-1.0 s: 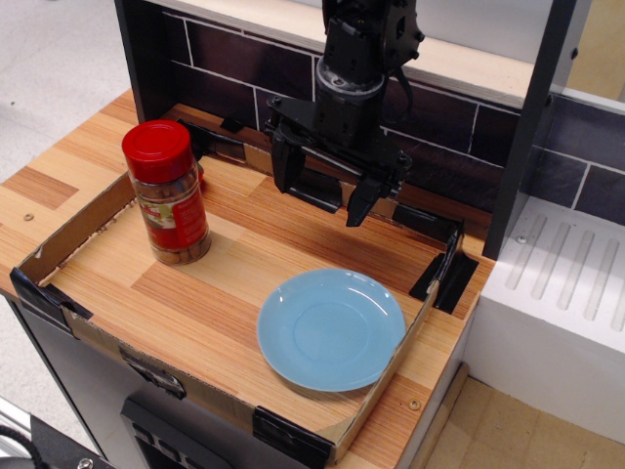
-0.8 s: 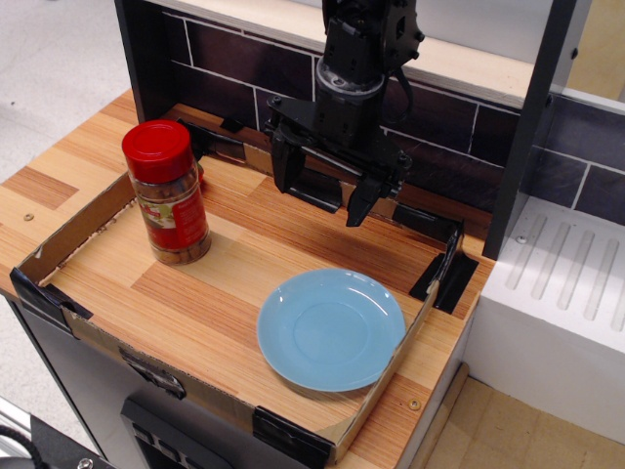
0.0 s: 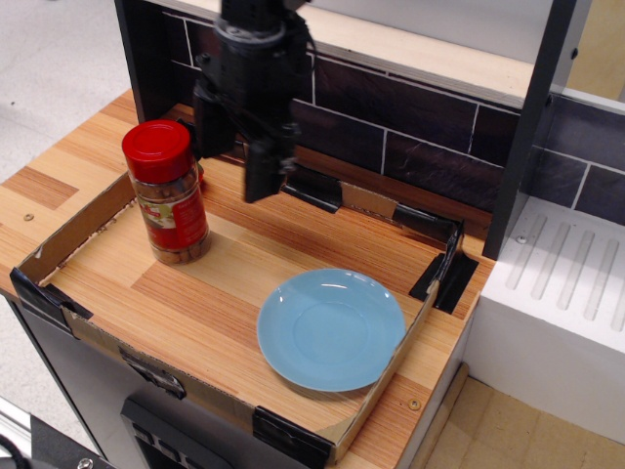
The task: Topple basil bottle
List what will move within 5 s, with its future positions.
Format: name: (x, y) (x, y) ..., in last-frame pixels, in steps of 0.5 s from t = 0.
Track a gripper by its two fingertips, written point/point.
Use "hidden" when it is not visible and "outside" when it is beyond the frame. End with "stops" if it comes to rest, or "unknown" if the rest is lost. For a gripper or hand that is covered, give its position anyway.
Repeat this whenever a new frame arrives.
basil bottle with red cap: (168, 193) (166, 193) (164, 192) (159, 191) (155, 191) (145, 188) (140, 189) (124, 207) (110, 212) (114, 224) (121, 237)
black robot gripper: (207, 156)/(252, 200) (210, 149)/(230, 189) (192, 145)/(201, 185) (179, 142)/(188, 180) (158, 131)/(168, 168) (139, 133)/(148, 170) (127, 145)/(136, 183) (116, 158)/(133, 197) (111, 164)/(135, 203) (147, 182)/(170, 222) (180, 202)/(201, 241)

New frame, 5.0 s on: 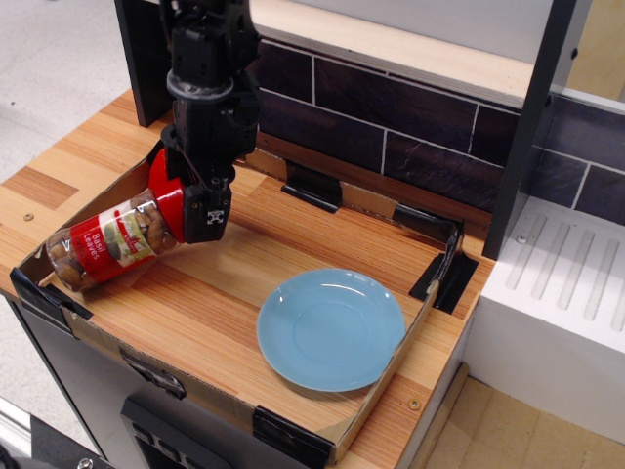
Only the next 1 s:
basil bottle with red cap: (121, 237) (132, 245) (131, 245)
black robot gripper: (180, 202)/(201, 241) (189, 213)/(208, 252) (178, 195)/(203, 240)

